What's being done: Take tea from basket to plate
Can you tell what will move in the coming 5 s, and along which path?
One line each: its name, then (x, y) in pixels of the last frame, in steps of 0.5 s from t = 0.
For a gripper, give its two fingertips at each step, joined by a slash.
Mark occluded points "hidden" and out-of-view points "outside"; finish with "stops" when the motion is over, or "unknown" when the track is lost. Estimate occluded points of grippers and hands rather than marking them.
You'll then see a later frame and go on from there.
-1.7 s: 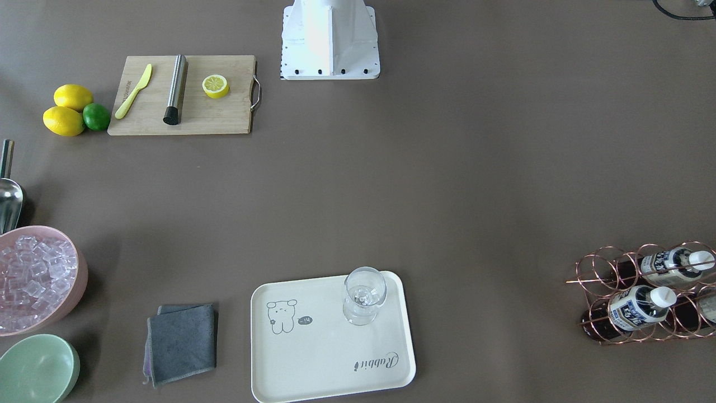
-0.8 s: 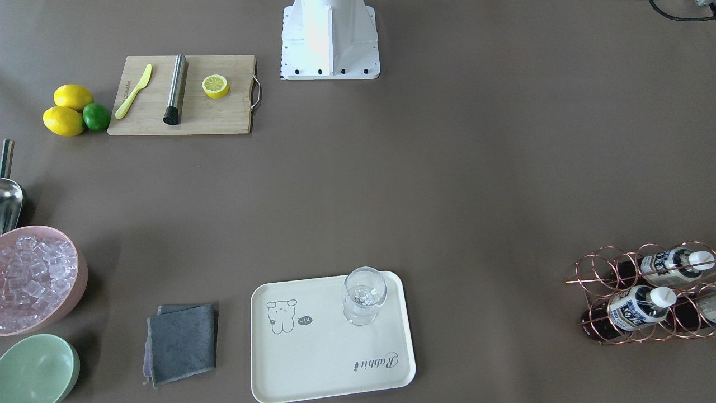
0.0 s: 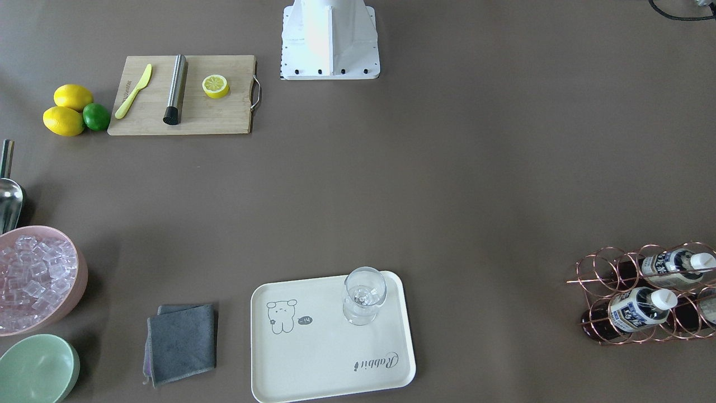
copper wire basket: (654, 293) (644, 268) (623, 239) (522, 195) (446, 168) (376, 145) (343, 129) (335, 126) (329, 125) stops
tea bottle with white cap: (629, 313) (613, 291) (584, 266) (475, 216) (396, 187) (325, 163) (295, 147) (288, 143) (285, 142) stops
tea bottle with white cap: (665, 270) (650, 243) (624, 214) (524, 170) (448, 144) (378, 123) (344, 108) (334, 106) stops
tea bottle with white cap: (704, 310) (697, 287) (678, 262) (577, 219) (497, 191) (422, 167) (384, 148) (375, 144) (369, 141) stops
robot's left gripper: outside outside outside (596, 130)/(599, 144) (471, 101)/(471, 114) (387, 76)/(386, 88) (340, 65)/(338, 76) (327, 63)/(326, 73) (324, 68)/(322, 78) (325, 70)/(323, 81) (329, 73)/(327, 83)

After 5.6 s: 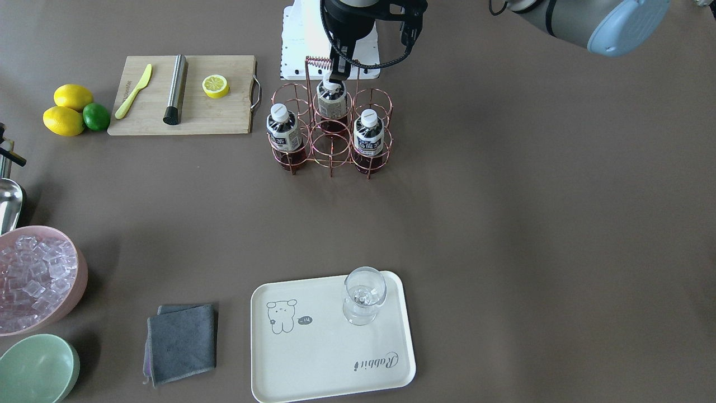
copper wire basket: (330, 125) (340, 134) (347, 140) (340, 135) (333, 130) stops
tea bottle with white cap: (286, 135) (295, 149) (302, 160) (297, 155) (292, 149) stops
tea bottle with white cap: (331, 105) (339, 114) (345, 120) (339, 116) (332, 111) stops
tea bottle with white cap: (368, 141) (379, 147) (388, 152) (382, 148) (376, 143) stops
robot's right gripper: (26, 166)/outside (133, 155)/(98, 197) (193, 116)/(167, 161) (232, 109)/(206, 149) (258, 106)/(233, 142) (281, 103)/(257, 138) (291, 105)/(267, 139) (301, 101)/(279, 134) (301, 106)/(279, 137) (288, 120)/(264, 152) (293, 114)/(268, 150)

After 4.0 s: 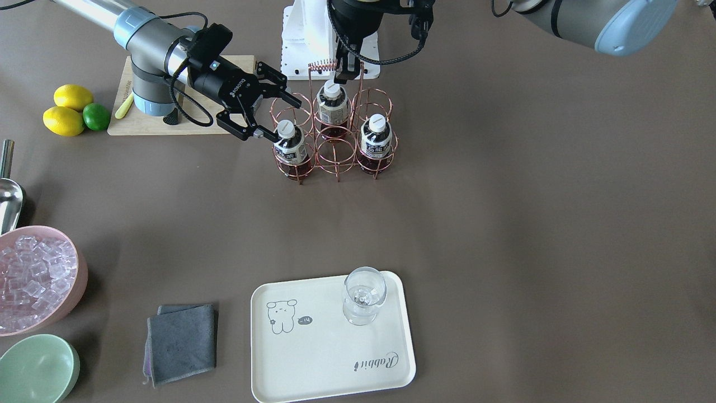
copper wire basket: (333, 130) (333, 130) (333, 130) (333, 130) (333, 130) (333, 130) (333, 130) (333, 130) (340, 139) (349, 150) (370, 164)
tea bottle with white cap: (292, 149) (292, 149) (293, 149) (293, 149) (293, 149) (292, 145) (291, 135) (289, 126) (272, 154) (250, 193) (232, 233)
tea bottle with white cap: (332, 111) (332, 111) (332, 111) (332, 111) (332, 111) (332, 111) (333, 111) (333, 111) (340, 119) (349, 129) (370, 143)
tea bottle with white cap: (376, 143) (376, 143) (376, 143) (376, 143) (376, 143) (376, 143) (376, 144) (376, 144) (384, 155) (395, 168) (418, 184)
robot's left gripper: (338, 76)/(338, 86) (338, 76)/(338, 86) (338, 75)/(337, 86) (337, 75)/(337, 85) (337, 76)/(337, 86) (337, 75)/(337, 85) (337, 75)/(337, 85) (337, 75)/(337, 85) (337, 75)/(337, 86) (339, 77)/(339, 87) (396, 94)/(397, 105)
robot's right gripper: (300, 106)/(279, 137) (288, 120)/(264, 152) (293, 114)/(269, 150) (303, 107)/(279, 142) (301, 115)/(278, 148) (303, 122)/(282, 150) (301, 128)/(291, 141) (299, 105)/(289, 119) (276, 82)/(263, 98) (240, 110)/(224, 126) (243, 215)/(225, 231)

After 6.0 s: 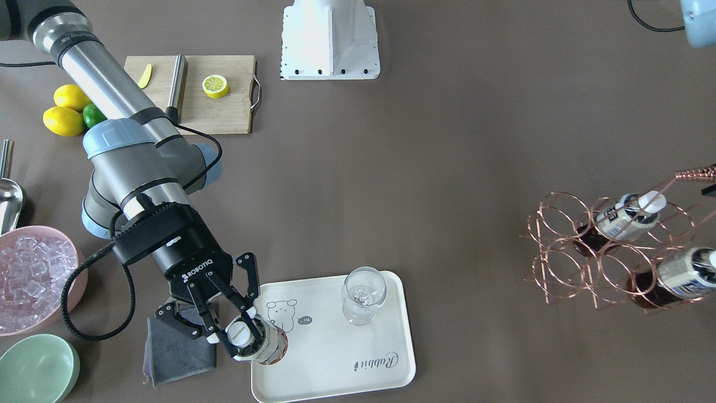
copper wire basket: (624, 247) (645, 268) (665, 288) (671, 292) (666, 285) stops
tea bottle with white cap: (258, 340) (272, 328) (285, 316) (292, 310) stops
tea bottle with white cap: (620, 223) (646, 245) (672, 266) (680, 271) (675, 265) stops
tea bottle with white cap: (679, 278) (690, 299) (700, 320) (706, 327) stops
robot's left gripper: (713, 175)/(715, 191) outside outside outside outside outside outside outside outside outside outside
robot's right gripper: (257, 338)/(236, 353) (279, 317)/(260, 330) (289, 307)/(272, 319) (295, 302)/(277, 314) (309, 281)/(263, 314) (316, 254)/(267, 290) (307, 213)/(261, 251) (280, 161)/(241, 196) (229, 155)/(193, 183) (144, 159)/(105, 178) (21, 154)/outside

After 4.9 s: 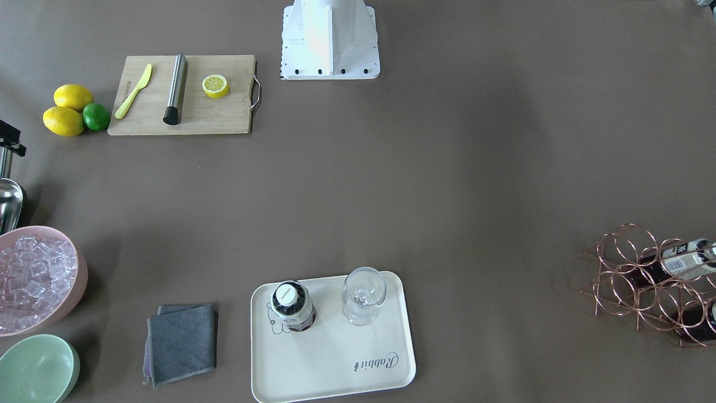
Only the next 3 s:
robot's right gripper: (35, 154)/outside outside outside outside stops

